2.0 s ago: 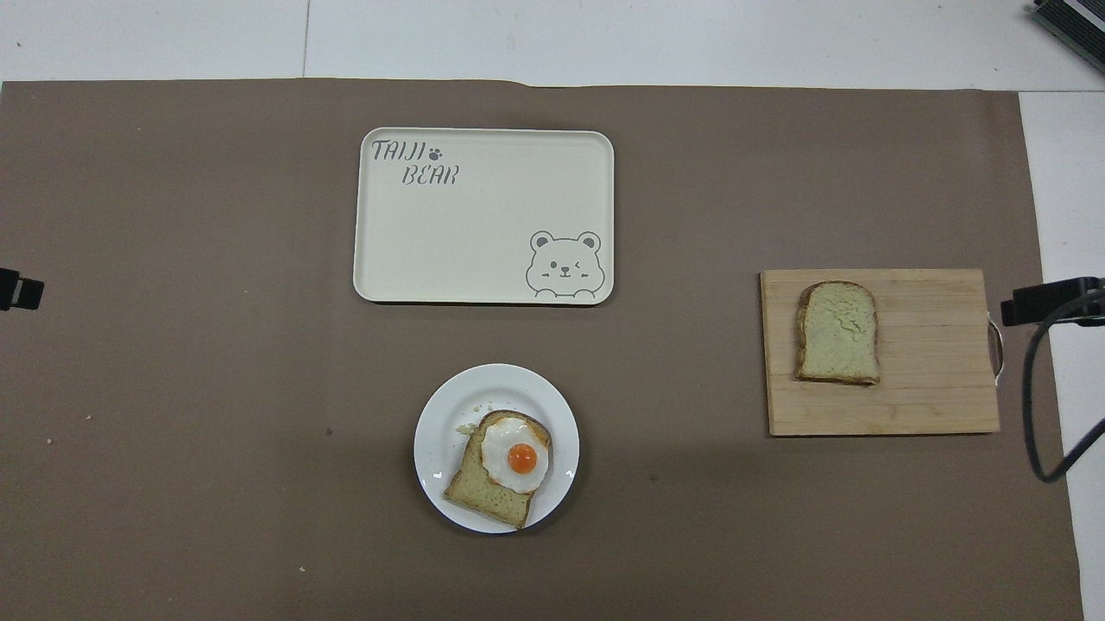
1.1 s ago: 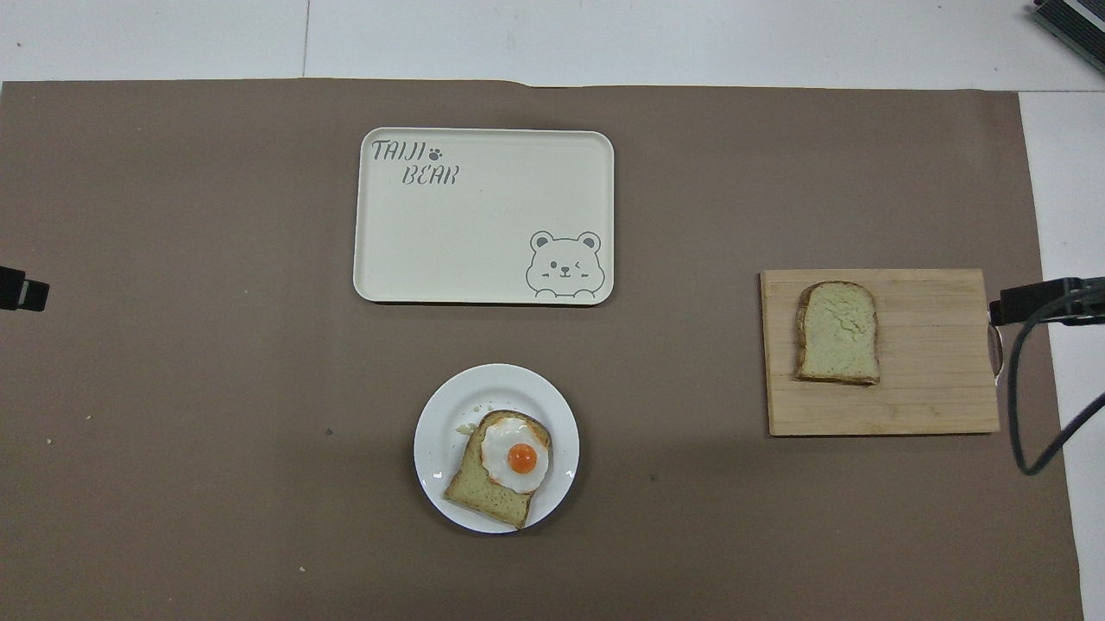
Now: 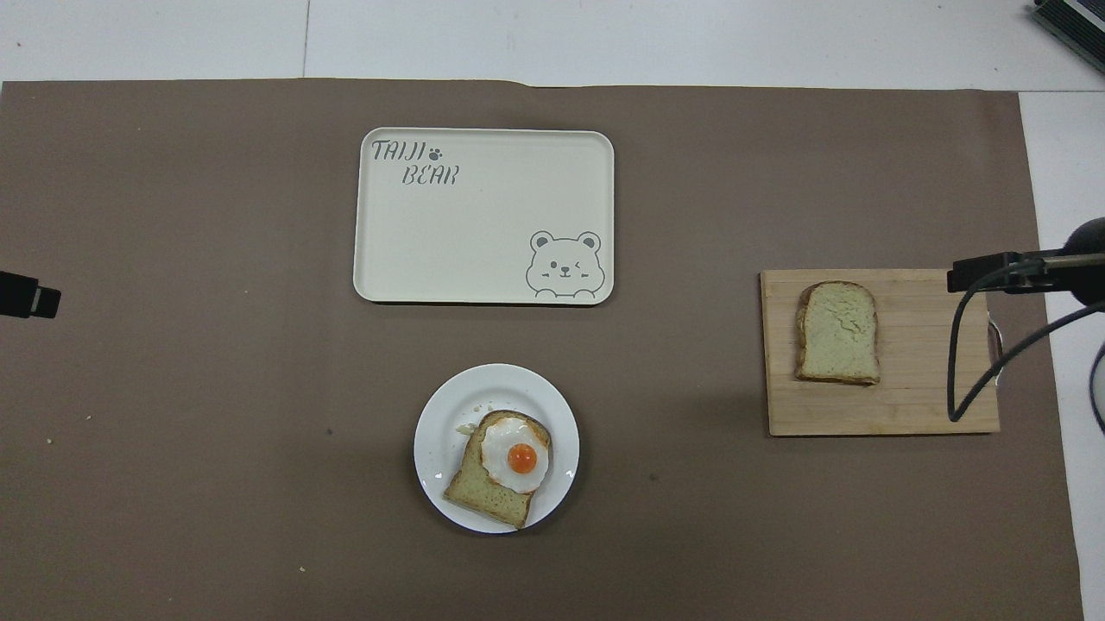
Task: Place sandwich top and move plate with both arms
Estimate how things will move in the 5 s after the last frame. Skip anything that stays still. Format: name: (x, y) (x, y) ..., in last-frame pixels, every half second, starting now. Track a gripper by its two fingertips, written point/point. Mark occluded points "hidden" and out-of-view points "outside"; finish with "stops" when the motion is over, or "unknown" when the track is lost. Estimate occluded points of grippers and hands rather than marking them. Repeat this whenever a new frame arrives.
plain bread slice: (837, 333) (837, 333) (837, 333) (837, 333) (837, 333) (836, 328) (828, 317) (778, 303) (669, 329) (542, 379) (514, 415)
robot's right gripper: (1047, 281)/(958, 282) (983, 268)/(912, 269) (944, 268)/(881, 268) (900, 308)/(844, 307) (882, 315)/(840, 315) (870, 310)/(859, 310) (865, 294)/(863, 294) (814, 278)/(811, 278) (706, 302)/(703, 302) (582, 350)/(579, 350) (553, 386)/(550, 386)

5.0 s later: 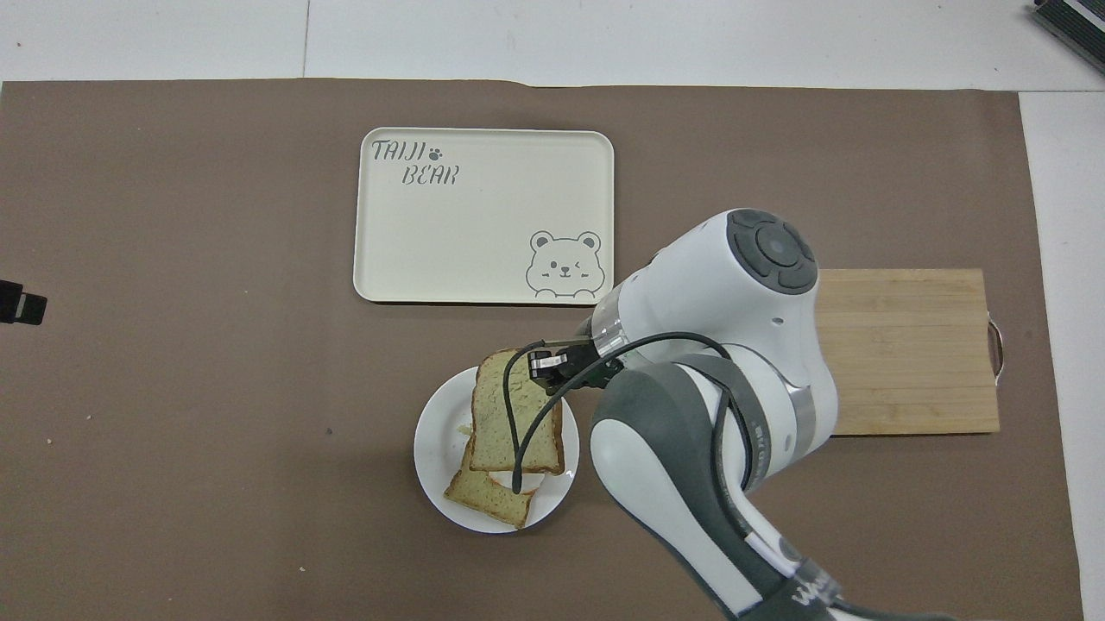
plain bread slice: (516, 412) (487, 447) (490, 469) (485, 450) (485, 440) stops
robot's left gripper: (34, 309)/outside (35, 310)/outside (35, 311)/outside (35, 311)/outside (45, 323)/outside (49, 324)/outside (98, 339)/(8, 325) (243, 347)/(188, 347) (322, 381)/(288, 384) (376, 417)/(356, 414) (416, 441)/(399, 431)
robot's right gripper: (556, 384)/(553, 384) (514, 416)/(512, 416) (517, 440)/(515, 440) (516, 418)/(514, 418) (521, 414)/(511, 414) (594, 374)/(535, 383) (728, 292)/(656, 304) (855, 245)/(773, 252) (953, 266)/(856, 260) (1101, 269)/(994, 247) outside/(1038, 278)

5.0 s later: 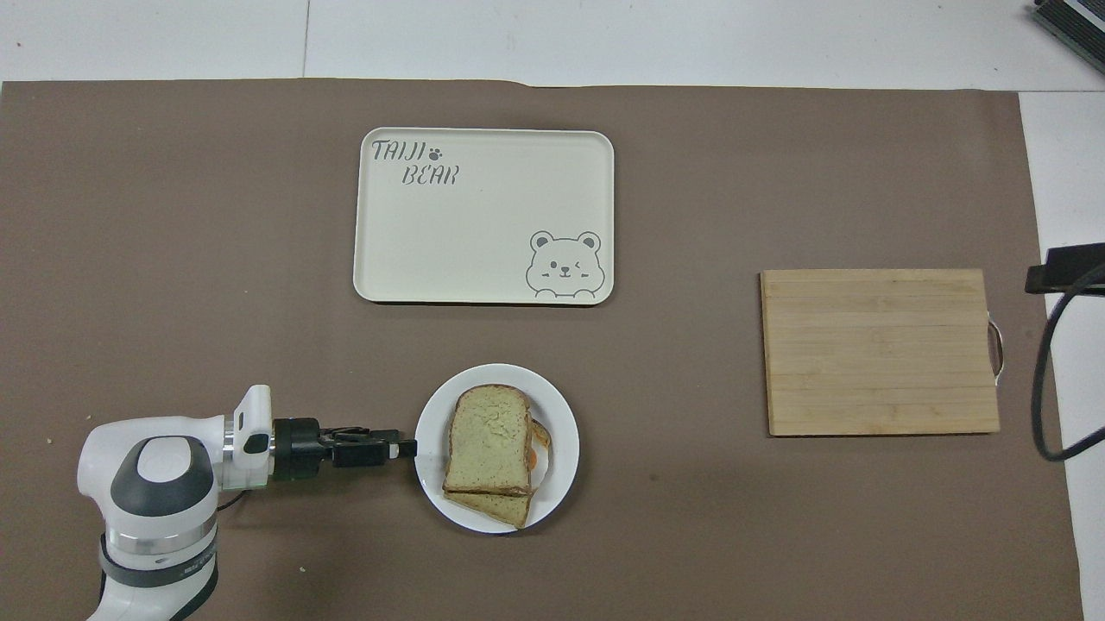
plain bread slice: (489, 440) (489, 440) (494, 442) (471, 444) (452, 388) (435, 299) (432, 231) (450, 197) (446, 188) stops
round white plate: (495, 448) (496, 448) (500, 448) (486, 439) (466, 383) (448, 295) (441, 227) (457, 195) stops
bread slice with egg topping: (499, 469) (499, 469) (502, 469) (490, 468) (472, 410) (457, 320) (452, 250) (466, 218) (464, 209) stops
fried egg: (514, 455) (515, 455) (519, 455) (505, 456) (488, 398) (472, 306) (466, 234) (482, 202) stops
robot's left gripper: (418, 442)/(401, 432) (445, 447)/(431, 439) (445, 447)/(442, 446) (429, 437)/(428, 437) (407, 392)/(407, 392) (394, 304)/(393, 304) (385, 231)/(384, 232) (412, 203)/(411, 204) (388, 191)/(370, 201) (291, 167)/(244, 167) (163, 197)/(85, 176)
robot's right gripper: outside/(1037, 282) (1103, 308)/(1000, 292) stops

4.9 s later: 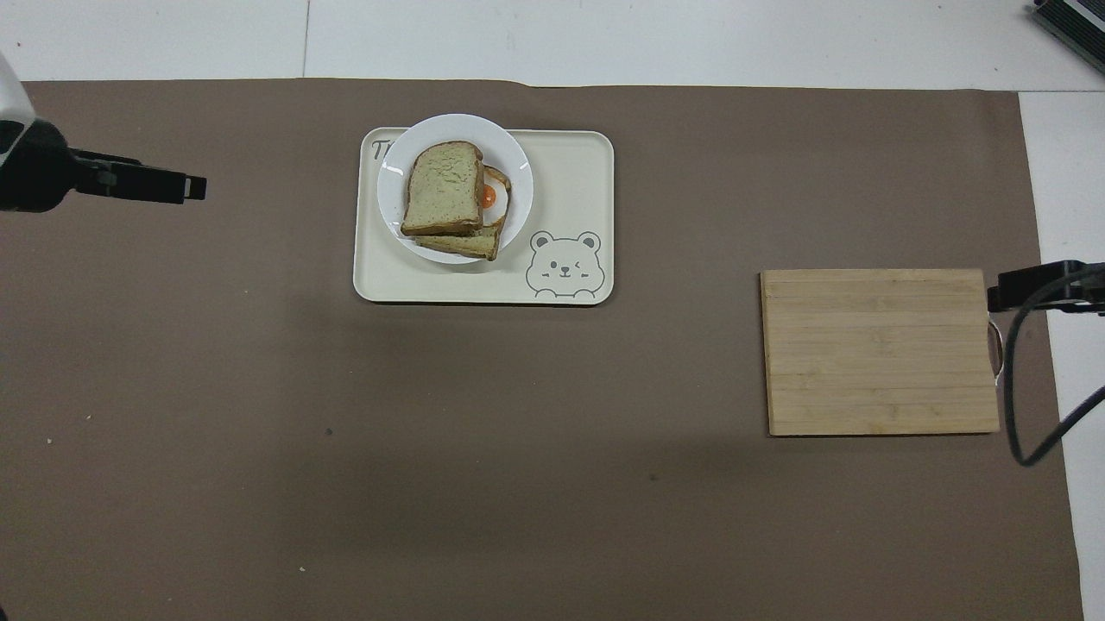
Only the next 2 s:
robot's left gripper: (196, 186)/(126, 170) (54, 272)/outside (9, 315)/outside (21, 311)/outside (21, 311)/outside

